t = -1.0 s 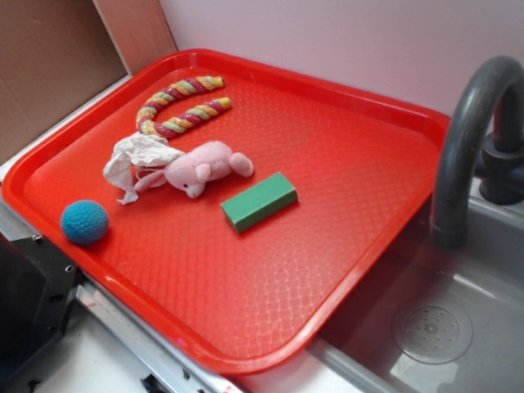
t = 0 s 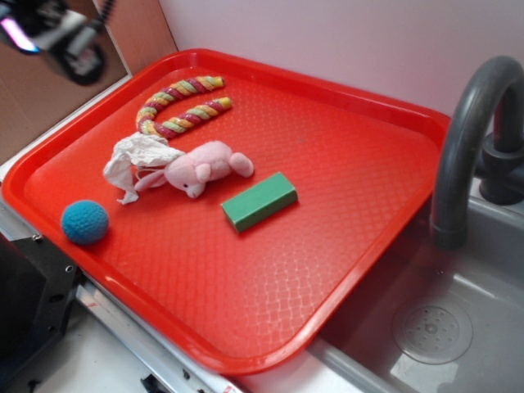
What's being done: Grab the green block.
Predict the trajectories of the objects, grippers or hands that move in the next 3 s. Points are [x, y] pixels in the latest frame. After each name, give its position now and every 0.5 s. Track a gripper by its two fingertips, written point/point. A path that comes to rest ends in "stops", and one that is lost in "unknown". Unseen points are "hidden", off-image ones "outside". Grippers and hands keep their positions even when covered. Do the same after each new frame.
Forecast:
green block: [260, 201] [260, 201] [260, 202] [260, 202] [260, 203] [245, 202] [191, 129]
pink plush bunny: [199, 168] [199, 168] [200, 168] [201, 169] [202, 170] [193, 169] [184, 172]
crumpled white paper: [137, 162] [137, 162] [137, 162] [139, 163] [140, 163] [135, 162] [121, 166]
robot's right gripper: [62, 51]/[104, 73] [172, 105]/[214, 132] [227, 144]/[268, 181] [259, 194]/[296, 233] [272, 195]/[305, 229] [271, 197]/[295, 222] [203, 115]/[231, 135]

